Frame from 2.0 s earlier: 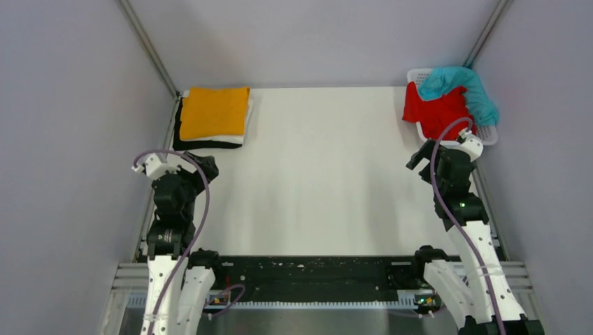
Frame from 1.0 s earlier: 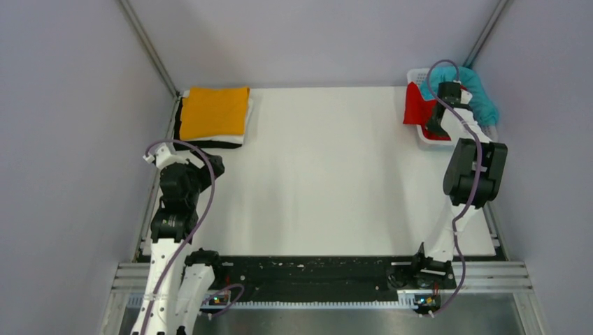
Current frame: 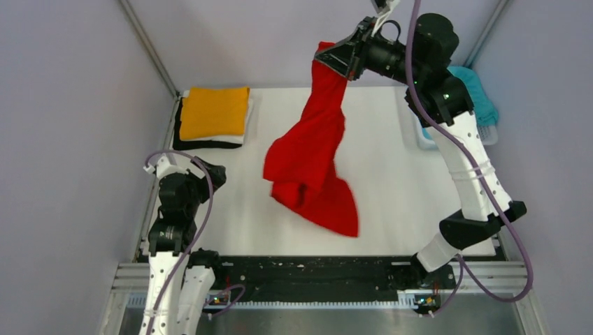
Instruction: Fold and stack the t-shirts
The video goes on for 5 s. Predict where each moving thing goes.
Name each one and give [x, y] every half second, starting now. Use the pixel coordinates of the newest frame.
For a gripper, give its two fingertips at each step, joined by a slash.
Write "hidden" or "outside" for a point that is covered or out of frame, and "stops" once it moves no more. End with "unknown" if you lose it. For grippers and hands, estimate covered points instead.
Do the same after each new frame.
red t-shirt: [313, 157] [317, 191] [324, 199] [324, 199] [325, 194] [327, 181] [323, 165] [317, 178] [336, 191] stops
robot's left gripper: [203, 183]/[222, 166] [201, 192]/[220, 173] [236, 219]/[252, 203] [255, 223]/[268, 214] [269, 220]/[269, 220] [253, 196]/[253, 196] [221, 131]/[221, 131] [178, 124]/[178, 124] [224, 154]/[240, 146] [223, 164]/[247, 151] [221, 191]/[243, 176]
robot's right gripper: [316, 54]/[316, 54] [375, 129]/[386, 128] [359, 174]/[387, 176] [341, 217]/[364, 219] [352, 215]/[354, 216] [374, 202]/[374, 202] [402, 136]/[402, 136] [430, 107]/[430, 107] [399, 110]/[403, 110] [358, 141]/[385, 145] [338, 209]/[362, 212]

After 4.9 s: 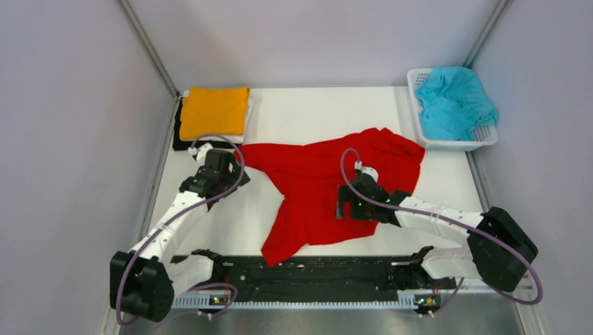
red t-shirt: [334, 190] [350, 186] [358, 182] [361, 177] [362, 173] [363, 171] [365, 170] [366, 170] [350, 162] [337, 160] [328, 178]
robot's left gripper: [221, 192]/[244, 177] [219, 192]/[240, 175] [220, 197]/[240, 180] [222, 197]/[243, 181] [230, 197]/[250, 182] [247, 204]/[267, 190] [262, 203]/[277, 194] [278, 194]/[278, 194] [254, 136]/[254, 136] [191, 108]/[191, 108] [202, 99]/[202, 99]
robot's right gripper: [337, 212]/[362, 214] [379, 176]/[402, 188] [323, 217]/[348, 213] [316, 244]/[327, 241] [363, 202]/[363, 202] [411, 194]/[411, 194] [399, 197]/[399, 197] [395, 195]/[395, 195] [424, 141]/[424, 141] [503, 74]/[503, 74] [441, 57]/[441, 57]

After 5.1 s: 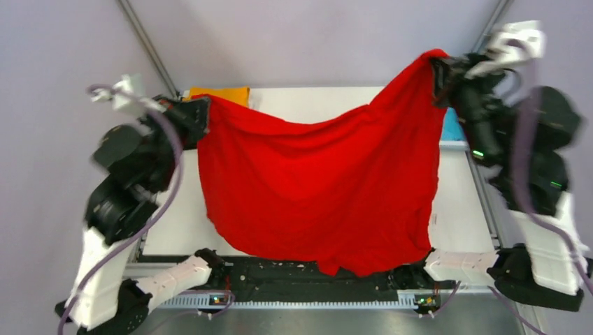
red t-shirt: [324, 180] [304, 185] [304, 185] [304, 185] [313, 169] [319, 158] [321, 159] [321, 159] [321, 161] [321, 164] [321, 171]
robot's left gripper: [211, 96]/[211, 96] [244, 121]/[263, 111] [238, 131]/[260, 119] [253, 177]/[274, 167] [271, 155]/[291, 145] [275, 155]/[296, 146] [315, 205]/[338, 207] [341, 227]/[358, 227] [351, 220]/[351, 220] [340, 225]/[346, 226] [304, 218]/[329, 220]
robot's right gripper: [432, 54]/[432, 54] [364, 92]/[378, 90] [354, 120]/[380, 120] [352, 182]/[376, 186] [367, 148]/[390, 156] [370, 133]/[394, 138] [370, 210]/[394, 216] [363, 220]/[378, 226] [369, 215]/[369, 215] [380, 215]/[380, 215] [375, 209]/[402, 215]

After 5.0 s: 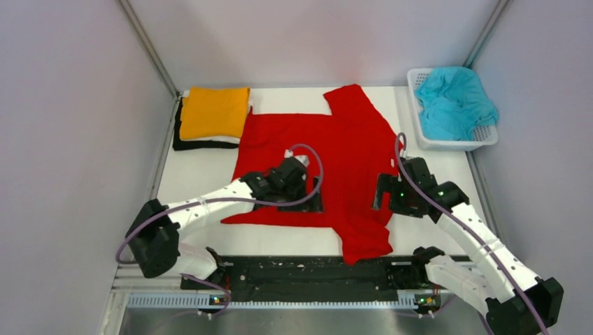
red t-shirt: [321, 171] [321, 171] [323, 170] [325, 173] [325, 173] [325, 173] [325, 173] [325, 174] [327, 186] [326, 182] [326, 171]
robot's left gripper: [297, 209]/[322, 209] [252, 188]/[275, 178] [254, 182]/[276, 172] [242, 194]/[264, 181] [220, 237]/[241, 219] [228, 228]/[236, 219] [237, 218]/[237, 218] [235, 220]/[235, 220] [233, 229]/[233, 229] [236, 221]/[236, 221] [234, 194]/[234, 194]
robot's right gripper: [373, 204]/[399, 210] [355, 173]/[380, 178] [374, 155]/[396, 163] [375, 151]/[399, 158] [350, 237]/[375, 231] [353, 259]/[375, 252] [361, 262]/[378, 257] [372, 258]/[372, 258] [370, 285]/[370, 285] [369, 227]/[369, 227] [376, 181]/[376, 181]

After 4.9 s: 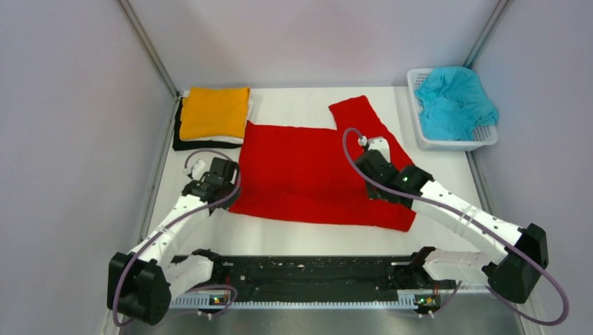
red t-shirt: [326, 171] [325, 169] [324, 168] [324, 168] [324, 168] [324, 168] [324, 168] [326, 174] [329, 186] [330, 194] [330, 196]
robot's left gripper: [234, 196]/[234, 196] [233, 191]/[235, 189] [222, 186]/[239, 166] [246, 201]/[264, 184] [246, 198]/[264, 181] [245, 198]/[264, 182] [240, 198]/[260, 182] [253, 187]/[273, 173] [258, 207]/[278, 194] [247, 227]/[267, 212] [229, 170]/[249, 155]
robot's right gripper: [376, 187]/[376, 187] [364, 165]/[364, 165] [349, 158]/[374, 153] [334, 183]/[358, 181] [351, 142]/[375, 143] [340, 165]/[364, 164] [337, 139]/[360, 140] [346, 179]/[370, 180] [356, 200]/[380, 206] [361, 212]/[385, 219] [361, 142]/[385, 150]

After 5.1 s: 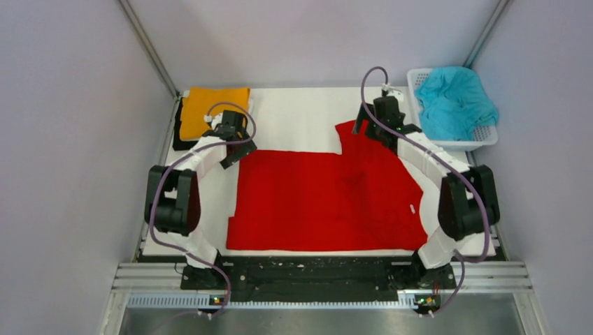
red t-shirt: [330, 196] [330, 196] [330, 196] [330, 196] [329, 200] [327, 207] [327, 212] [328, 213] [327, 211] [326, 191] [329, 170]
robot's left gripper: [231, 163]/[249, 151] [238, 156]/[249, 149] [246, 154]/[246, 154] [246, 157]/[246, 157] [244, 166]/[244, 166] [235, 168]/[235, 168] [232, 182]/[232, 182] [213, 200]/[234, 184] [251, 192]/[273, 180] [260, 197]/[281, 186] [298, 218]/[319, 209]
robot's right gripper: [358, 127]/[382, 133] [354, 116]/[375, 119] [352, 116]/[371, 117] [360, 120]/[360, 120] [359, 136]/[359, 136] [382, 165]/[382, 165] [391, 187]/[391, 187] [382, 213]/[409, 221] [361, 215]/[385, 225] [359, 164]/[378, 176] [330, 106]/[347, 112]

